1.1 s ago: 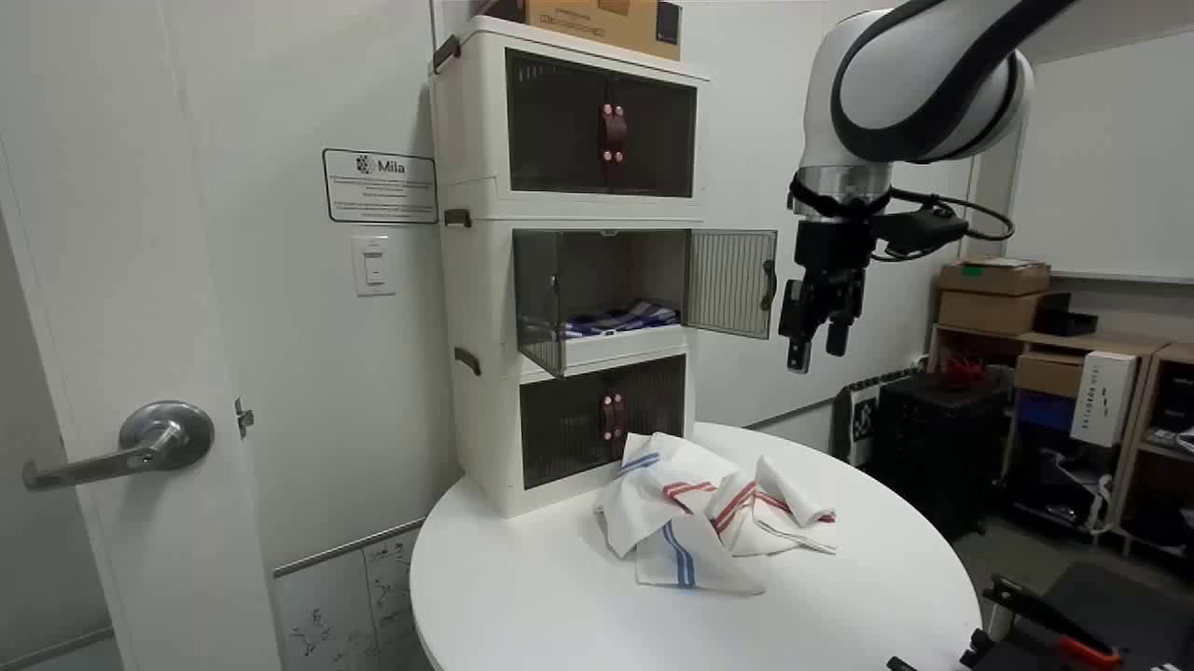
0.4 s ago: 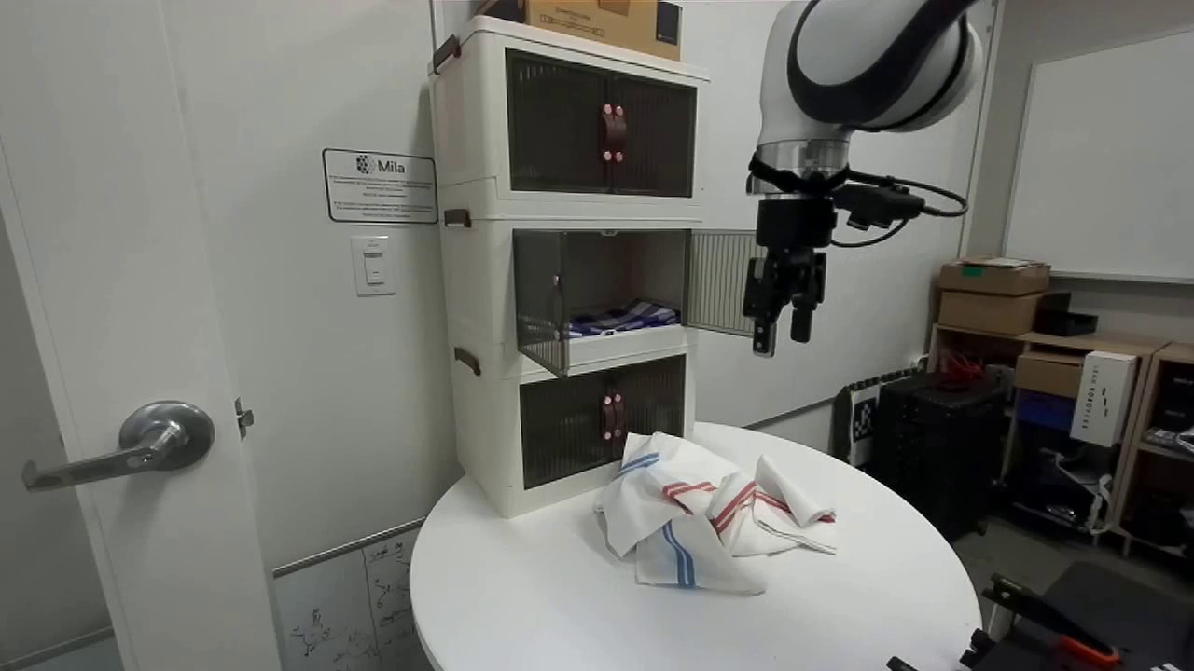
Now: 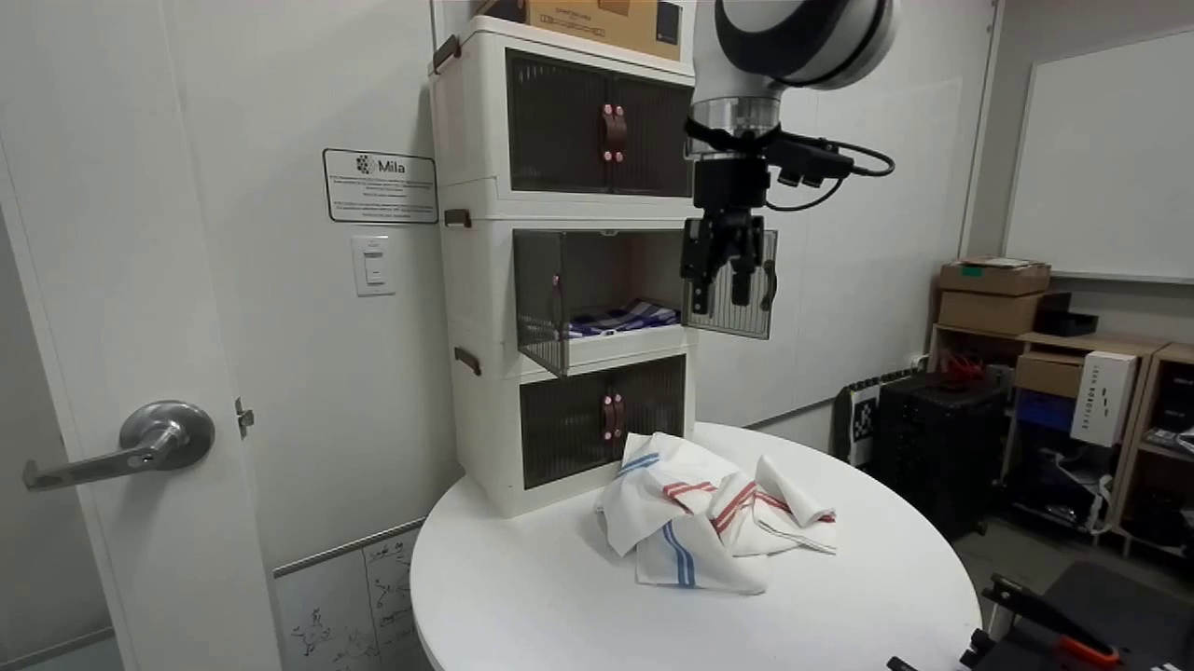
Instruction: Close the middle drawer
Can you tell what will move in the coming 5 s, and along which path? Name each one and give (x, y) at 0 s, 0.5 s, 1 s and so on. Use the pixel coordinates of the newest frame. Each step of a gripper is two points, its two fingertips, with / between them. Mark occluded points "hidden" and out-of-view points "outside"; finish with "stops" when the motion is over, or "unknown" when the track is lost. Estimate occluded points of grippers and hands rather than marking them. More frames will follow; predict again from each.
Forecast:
dark translucent cabinet door: (537, 296) (539, 296) (540, 296) (541, 296) (541, 296) (562, 293) (570, 288) stops
gripper: (739, 305)/(704, 319) (670, 271)/(623, 279) (626, 248)/(570, 251) (599, 237)/(539, 243) (608, 239)/(552, 254) (635, 236)/(584, 258) (667, 195)/(622, 223) (670, 175)/(629, 206) (650, 218)/(608, 243) (632, 259)/(588, 272) (614, 291)/(569, 291)

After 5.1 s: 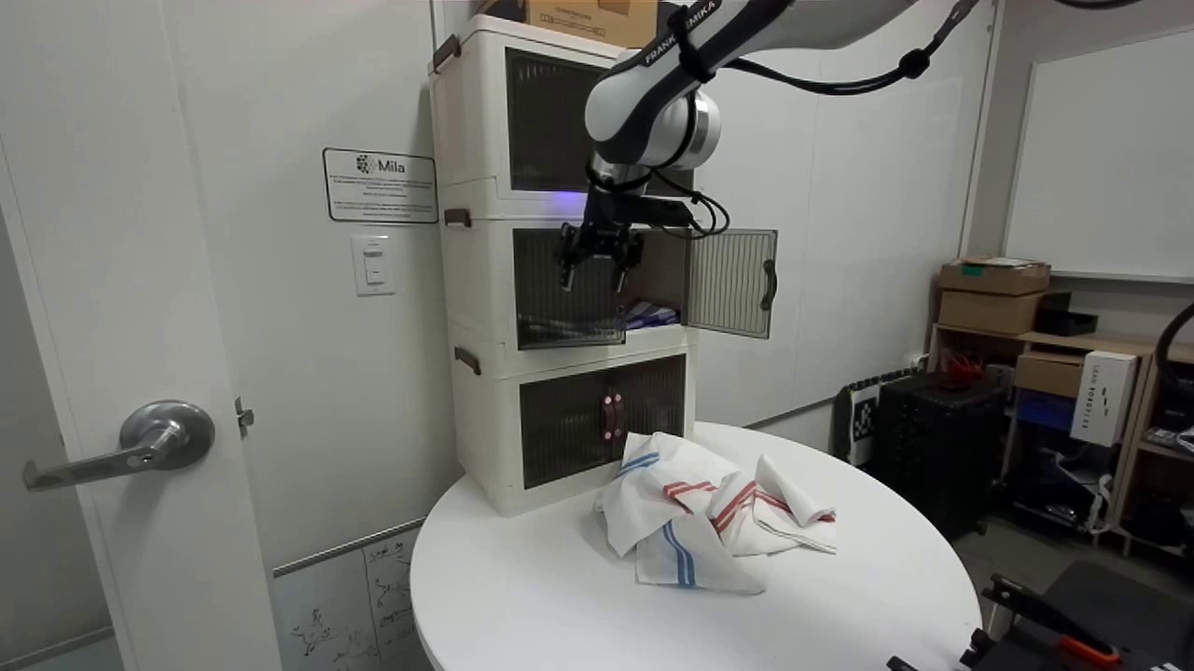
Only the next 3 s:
gripper: (614, 290)/(569, 291) (603, 276)/(558, 275) (591, 273)/(546, 275) (590, 276)/(547, 281) (604, 297)/(562, 304) (698, 322)/(660, 331) (802, 350)/(761, 360)

